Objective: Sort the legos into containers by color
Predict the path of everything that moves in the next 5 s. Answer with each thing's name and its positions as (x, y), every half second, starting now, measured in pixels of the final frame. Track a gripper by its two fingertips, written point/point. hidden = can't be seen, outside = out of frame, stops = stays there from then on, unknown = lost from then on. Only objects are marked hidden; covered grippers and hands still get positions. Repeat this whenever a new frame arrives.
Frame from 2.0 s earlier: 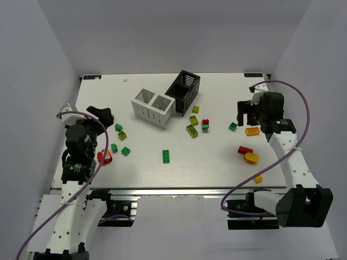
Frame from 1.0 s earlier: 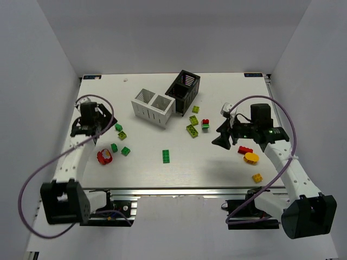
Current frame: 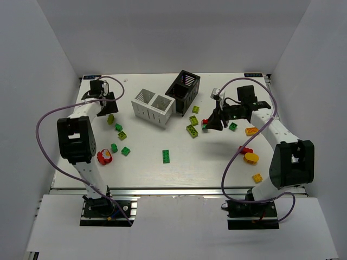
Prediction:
small lime green brick: (111, 119) (111, 118) (116, 111) (139, 91) (141, 95) (144, 98) (146, 101) stops
robot's left gripper: (105, 114)/(115, 112) (107, 121)/(114, 120) (111, 109)/(115, 108) (140, 94)/(144, 93) (142, 93)/(146, 91) (140, 95)/(149, 91) (137, 91)/(138, 91) (113, 120)/(126, 112) (112, 133)/(124, 124) stops
robot's right gripper: (205, 127)/(207, 121) (204, 124)/(206, 119) (205, 119)/(205, 119) (206, 118)/(206, 118) (206, 118)/(207, 118) (206, 119)/(207, 117) (201, 122)/(203, 119) (187, 131)/(194, 125) (189, 132)/(196, 126) (190, 131)/(194, 128) (188, 135)/(192, 131)

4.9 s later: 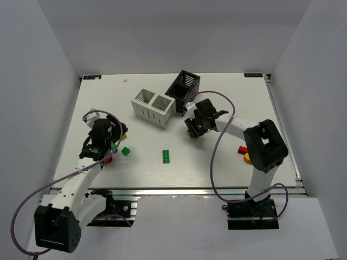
long lime green brick: (193, 134) (182, 132) (163, 109) (151, 95) (146, 89) (142, 88) (145, 100) stops
robot's left gripper: (112, 134)/(123, 124) (112, 137)/(123, 127) (112, 139)/(124, 128) (113, 139)/(124, 128) (113, 139)/(124, 129) (113, 141)/(125, 130) (113, 140)/(125, 130) (116, 137)/(125, 130) (116, 136)/(126, 129) (116, 138)/(125, 133) (119, 135)/(124, 132)
robot's right gripper: (191, 136)/(195, 132) (180, 134)/(181, 129) (161, 110)/(162, 104) (149, 94)/(151, 89) (145, 91)/(147, 86) (141, 91)/(144, 86) (139, 92)/(145, 82) (149, 102)/(153, 89) (170, 108)/(170, 106) (180, 117)/(181, 111) (183, 115)/(185, 109)

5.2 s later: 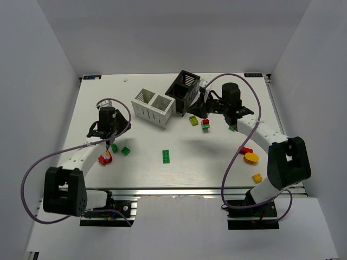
medium lime green brick: (194, 120) (194, 120) (194, 120) (194, 120) (194, 120) (194, 120) (194, 120) (194, 120) hidden (190, 123) (179, 118)
robot's left gripper: (124, 127)/(129, 124) (131, 101)/(136, 98) (139, 94)/(144, 91) (141, 92)/(148, 88) (138, 93)/(144, 90) (121, 117)/(133, 110) (114, 127)/(127, 118) (114, 129)/(126, 120) (114, 130)/(126, 121) stops
robot's right gripper: (187, 110)/(187, 109) (189, 113)/(191, 111) (191, 116)/(193, 113) (192, 118)/(195, 114) (193, 121)/(197, 117) (191, 120)/(198, 115) (189, 122)/(196, 117) (191, 122)/(198, 117) (191, 122)/(195, 120) (189, 127)/(193, 123) (176, 123)/(177, 117)

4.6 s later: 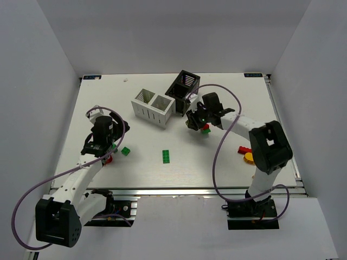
medium lime green brick: (190, 123) (175, 116) (151, 100) (145, 92) (144, 92) hidden hidden (145, 100) stops
robot's left gripper: (114, 131)/(126, 123) (113, 131)/(125, 122) (113, 131)/(125, 122) (114, 132)/(126, 123) (113, 133)/(125, 123) (112, 134)/(124, 124) (113, 137)/(125, 127) (115, 137)/(127, 127) (123, 135)/(134, 126) stops
robot's right gripper: (188, 126)/(192, 122) (172, 120)/(173, 114) (149, 104)/(151, 99) (142, 94)/(146, 90) (143, 96)/(146, 92) (142, 97)/(147, 91) (144, 100)/(152, 86) (182, 114)/(187, 103) (199, 112)/(206, 104) (198, 104)/(206, 102) (198, 108)/(200, 100)

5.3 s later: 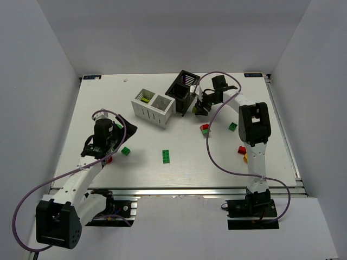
square lime green brick: (196, 109) (196, 109) (197, 111) (171, 100) (141, 94) (142, 93) hidden (147, 100) stops
robot's left gripper: (124, 137)/(136, 127) (123, 136)/(135, 126) (122, 134)/(134, 125) (116, 135)/(129, 125) (110, 139)/(123, 129) (109, 142)/(123, 131) (109, 143)/(122, 132) (113, 148)/(121, 137) (102, 158)/(108, 142) (104, 162)/(106, 145) (108, 164)/(108, 148)
robot's right gripper: (195, 114)/(196, 105) (194, 112)/(195, 106) (196, 112)/(197, 107) (163, 106)/(164, 100) (140, 96)/(143, 91) (140, 93)/(144, 88) (141, 99)/(145, 91) (180, 109)/(181, 103) (194, 125)/(198, 119) (197, 121)/(201, 115) (199, 117)/(204, 112)

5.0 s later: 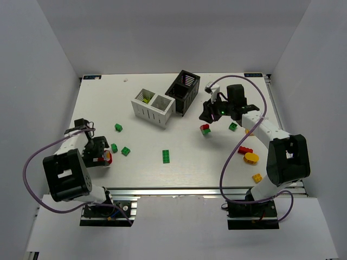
red flower-shaped piece: (105, 157) (105, 157) (105, 158) (105, 158) (105, 158) (105, 158) (111, 149) (121, 136) (129, 125) (133, 118) (133, 119)
robot's left gripper: (108, 164)/(108, 148) (109, 164)/(109, 149) (104, 167)/(106, 152) (99, 166)/(101, 151) (100, 168)/(103, 152) (103, 167)/(104, 152) (104, 164)/(105, 153) (114, 141)/(117, 129) (131, 127)/(132, 115) (134, 122)/(134, 110) (135, 122)/(135, 110)
robot's right gripper: (199, 117)/(204, 113) (200, 118)/(204, 113) (199, 118)/(204, 114) (199, 119)/(204, 114) (200, 119)/(204, 114) (200, 118)/(205, 114) (199, 119)/(204, 115) (171, 127)/(172, 123) (144, 122)/(149, 117) (133, 126)/(141, 118) (134, 119)/(143, 111)

